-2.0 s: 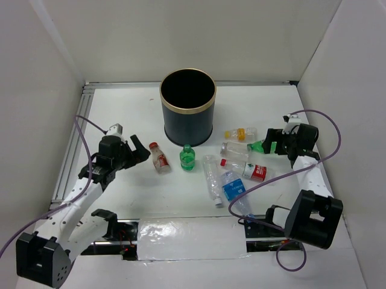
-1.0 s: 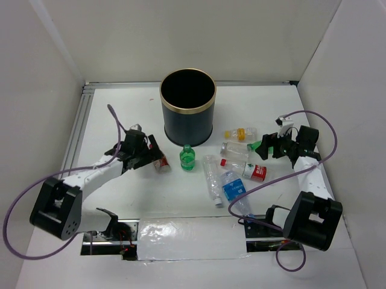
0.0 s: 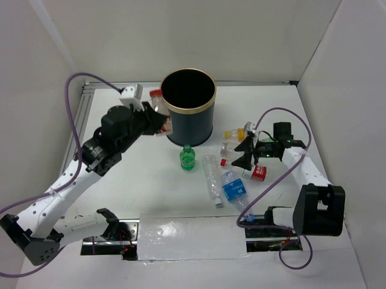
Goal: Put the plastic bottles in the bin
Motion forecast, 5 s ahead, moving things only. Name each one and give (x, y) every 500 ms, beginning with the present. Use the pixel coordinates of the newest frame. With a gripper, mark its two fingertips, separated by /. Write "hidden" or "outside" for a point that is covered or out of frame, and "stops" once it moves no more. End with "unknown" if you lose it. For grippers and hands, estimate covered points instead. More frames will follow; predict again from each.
small red-capped bottle: (161, 113) (191, 97) hidden hidden hidden hidden hidden hidden hidden hidden hidden
green bottle: (188, 158) (188, 158) (187, 158) (185, 153) (183, 127) (193, 88) hidden hidden hidden hidden hidden
clear white-capped bottle: (213, 180) (213, 180) (213, 180) (213, 180) (213, 180) (213, 180) (213, 179) (210, 163) (189, 72) (190, 94) (186, 104)
clear jar with silver lid: (235, 151) (235, 151) (235, 151) (235, 151) (235, 151) (235, 150) (235, 149) (235, 149) (234, 151) (227, 153) (227, 146)
large red-label bottle: (248, 170) (248, 170) (248, 170) (248, 170) (248, 170) (249, 170) (256, 171) (258, 172) (257, 172) (254, 174) (254, 174)
robot's left gripper: (162, 116)/(166, 116) (174, 93)/(194, 92) (141, 105)/(163, 103) (139, 162)/(155, 160) (157, 176)/(171, 177) (192, 170)/(209, 171) (211, 172)/(220, 173) (215, 151)/(223, 154) (183, 63)/(193, 61) (174, 79)/(195, 78) (185, 152)/(199, 153)
robot's right gripper: (232, 163)/(235, 149) (201, 160)/(206, 142) (185, 167)/(189, 149) (178, 160)/(180, 147) (174, 127)/(174, 109) (185, 95)/(194, 77) (231, 98)/(242, 89) (247, 157)/(255, 146) (236, 161)/(241, 146) (231, 161)/(234, 150) (233, 154)/(234, 144)

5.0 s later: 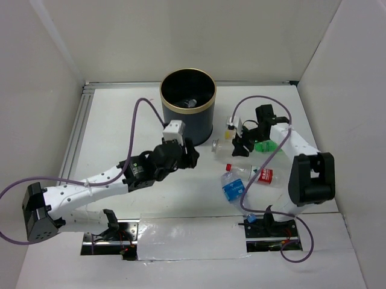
clear jar with silver lid: (227, 147) (211, 87) (187, 95) (191, 97) (190, 100) (191, 100) (191, 100) (191, 100) (191, 100) hidden hidden
blue-label bottle: (236, 194) (236, 194) (239, 194) (243, 192) (230, 184) hidden hidden (176, 96) stops
large red-label bottle: (254, 174) (254, 174) (255, 172) (258, 166) (258, 160) (258, 160) (258, 152) (257, 134) (222, 93) (196, 91) (185, 99)
robot's left gripper: (185, 152)/(199, 153) (197, 175)/(213, 172) (220, 185)/(237, 179) (235, 185)/(235, 185) (225, 153)/(225, 153) (175, 70)/(175, 70) (158, 84)/(180, 80) (188, 145)/(188, 145) (195, 172)/(204, 174) (211, 168)/(223, 173) (225, 138)/(236, 148)
robot's right gripper: (233, 154)/(234, 144) (219, 96)/(222, 81) (208, 96)/(218, 77) (258, 140)/(269, 130) (265, 160)/(277, 147) (261, 163)/(270, 149) (249, 168)/(258, 154) (250, 156)/(253, 148) (199, 85)/(202, 73) (191, 83)/(199, 65) (267, 109)/(281, 99)

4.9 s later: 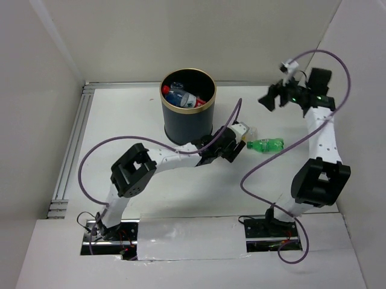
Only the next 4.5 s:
small yellow-capped bottle: (241, 134) (241, 134) (243, 134) (240, 126) (228, 91) (199, 78) (198, 89) (201, 91) stops
green bottle: (266, 145) (266, 145) (266, 145) (266, 146) (264, 149) (265, 151) (268, 149) (271, 143) (211, 103) (182, 86)
robot's left gripper: (225, 143)/(236, 152) (225, 129)/(234, 142) (234, 132)/(238, 139) (232, 141)/(236, 148) (223, 96)/(231, 103) (175, 85)/(190, 90) (175, 99)/(197, 107) (173, 168)/(191, 176) (174, 177)/(192, 184) (171, 176)/(189, 182)
robot's right gripper: (259, 100)/(272, 89) (282, 137)/(295, 129) (275, 146)/(287, 137) (273, 149)/(284, 140) (271, 154)/(283, 144) (261, 152)/(274, 142) (259, 148)/(274, 142) (262, 147)/(271, 140) (195, 84)/(200, 68) (194, 88)/(206, 72)

